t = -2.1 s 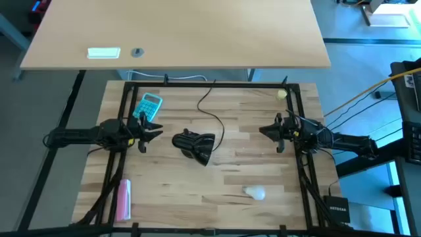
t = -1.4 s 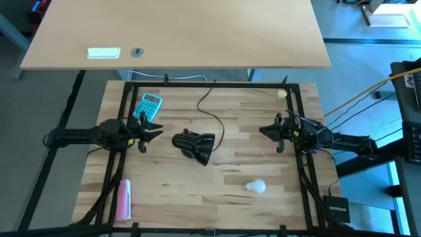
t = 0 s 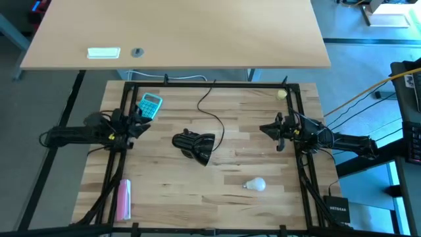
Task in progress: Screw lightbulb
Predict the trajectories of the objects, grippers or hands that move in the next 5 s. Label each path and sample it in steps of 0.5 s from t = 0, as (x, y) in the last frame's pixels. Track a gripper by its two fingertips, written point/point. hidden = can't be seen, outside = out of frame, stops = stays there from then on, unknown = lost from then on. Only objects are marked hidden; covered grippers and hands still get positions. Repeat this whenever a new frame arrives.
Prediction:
white light bulb: (255, 184) (254, 193) (254, 194) (255, 189) (255, 188) (254, 195) (255, 190) (255, 186) (256, 186) (259, 189) (254, 191)
robot's left gripper: (152, 120)/(151, 125) (158, 134)/(155, 140) (186, 181)/(183, 188) (221, 209)/(220, 216) (254, 196)/(255, 202) (247, 192)/(248, 198) (246, 183)/(246, 195) (246, 179)/(247, 187) (245, 181)/(245, 185) (248, 184)/(248, 189) (240, 185)/(241, 190)
robot's right gripper: (259, 129)/(259, 127) (259, 129)/(259, 127) (259, 129)/(259, 127) (259, 129)/(259, 127) (259, 129)/(259, 128) (259, 131)/(259, 129) (259, 131)/(259, 129) (259, 130)/(259, 129) (259, 129)/(259, 128) (260, 137)/(260, 135) (272, 143)/(266, 133)

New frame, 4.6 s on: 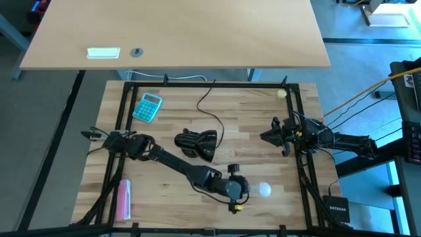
white light bulb: (260, 190) (253, 185) (249, 159) (249, 144) (245, 134) (241, 125) (240, 120) (236, 120) stops
black desk lamp: (197, 145) (196, 145) (193, 147) (188, 149) stops
robot's left gripper: (248, 186)/(248, 190) (237, 180)/(238, 185) (234, 155)/(235, 160) (233, 135)/(233, 140) (221, 120)/(221, 124) stops
robot's right gripper: (261, 138)/(260, 136) (276, 143)/(268, 131) (281, 134)/(276, 120) (279, 130)/(274, 117) (263, 130)/(260, 119) (251, 128)/(251, 117) (249, 131)/(247, 117) (241, 128)/(239, 114) (238, 129)/(236, 115) (242, 130)/(240, 114) (240, 128)/(239, 113)

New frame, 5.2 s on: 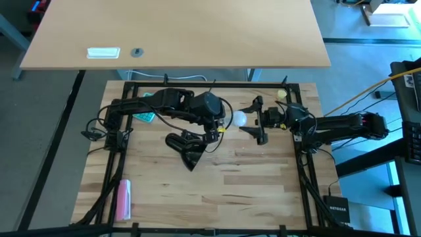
white light bulb: (236, 119) (236, 121) (236, 122) (238, 120) (238, 120) (239, 120) (241, 119) (247, 120) (256, 134) (253, 142) (250, 139)
robot's left gripper: (220, 118)/(221, 122) (220, 119)/(220, 123) (221, 118)/(222, 123) (222, 118)/(223, 123) (222, 118)/(223, 123) (223, 118)/(224, 122) (223, 117)/(224, 123) (210, 111)/(210, 123) (183, 123)/(182, 138) (179, 141)/(177, 156) (188, 140)/(184, 154)
robot's right gripper: (240, 128)/(238, 112) (237, 130)/(235, 114) (235, 131)/(233, 116) (236, 129)/(234, 114) (236, 127)/(234, 112) (234, 128)/(232, 113) (234, 126)/(233, 112) (244, 123)/(244, 109) (256, 144)/(252, 131) (249, 151)/(246, 138) (246, 147)/(244, 133)

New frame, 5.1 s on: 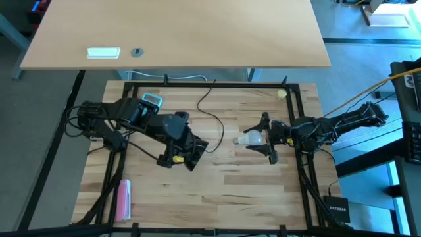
white light bulb: (249, 139) (249, 139) (249, 139) (247, 141) (240, 147) (224, 152) (213, 151) (211, 152) (209, 151) (207, 148) (205, 146)
black desk lamp: (188, 149) (188, 149) (188, 149) (188, 149) (188, 148) (188, 148) (189, 147) (189, 147) (188, 144) (187, 141) (187, 138)
robot's left gripper: (192, 140)/(188, 154) (194, 138)/(188, 156) (190, 139)/(184, 159) (179, 133)/(173, 152) (183, 137)/(180, 151) (183, 137)/(180, 150) (185, 136)/(182, 151) (186, 139)/(183, 151) (183, 135)/(181, 147) (182, 127)/(182, 144) (166, 128)/(169, 147)
robot's right gripper: (246, 147)/(244, 133) (246, 147)/(244, 133) (246, 147)/(244, 133) (245, 146)/(243, 133) (239, 151)/(238, 138) (218, 162)/(218, 147) (210, 157)/(211, 143) (205, 158)/(207, 144) (205, 159)/(206, 145) (201, 155)/(203, 141) (201, 153)/(203, 139)

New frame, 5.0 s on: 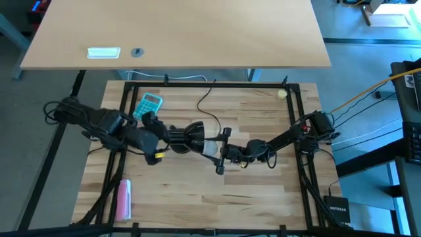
white light bulb: (205, 146) (196, 155) (198, 146) (204, 139) (205, 137) (205, 137) (205, 137) (204, 135) (201, 133) (203, 133) (206, 133)
black desk lamp: (187, 138) (186, 133) (184, 130) (185, 129) (186, 128) (186, 129) (187, 129) (187, 128) (190, 128) (191, 129) (192, 131)
robot's left gripper: (166, 128)/(169, 147) (163, 111)/(171, 127) (164, 113)/(170, 130) (167, 110)/(169, 128) (174, 107)/(175, 126) (173, 109)/(172, 127) (176, 111)/(174, 129) (178, 109)/(176, 126) (179, 112)/(178, 124) (183, 119)/(182, 131) (182, 117)/(182, 130)
robot's right gripper: (201, 153)/(203, 139) (191, 163)/(192, 149) (190, 154)/(194, 140) (200, 144)/(204, 130) (200, 143)/(203, 130) (200, 143)/(203, 130) (200, 143)/(203, 130) (199, 141)/(202, 128) (193, 137)/(198, 124) (192, 136)/(195, 123) (194, 137)/(198, 123)

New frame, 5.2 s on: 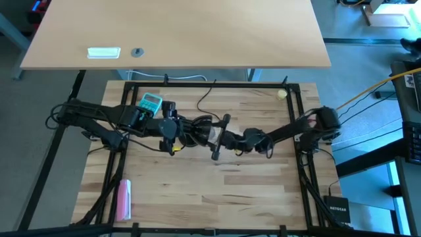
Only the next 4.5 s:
white light bulb: (207, 134) (225, 137) (232, 150) (231, 155) (228, 147) (222, 139) (209, 137) (206, 136) (206, 136) (211, 134)
robot's left gripper: (182, 116)/(182, 129) (182, 116)/(181, 128) (182, 115)/(181, 129) (181, 115)/(181, 128) (181, 115)/(181, 128) (183, 119)/(181, 132) (185, 122)/(182, 135) (187, 123)/(184, 136) (191, 126)/(187, 139) (187, 122)/(185, 136)
robot's right gripper: (198, 138)/(202, 125) (220, 139)/(224, 127) (229, 156)/(231, 146) (232, 161)/(234, 151) (230, 160)/(232, 151) (217, 144)/(220, 131) (200, 143)/(203, 130) (196, 138)/(200, 125) (196, 140)/(198, 127) (203, 138)/(206, 125)

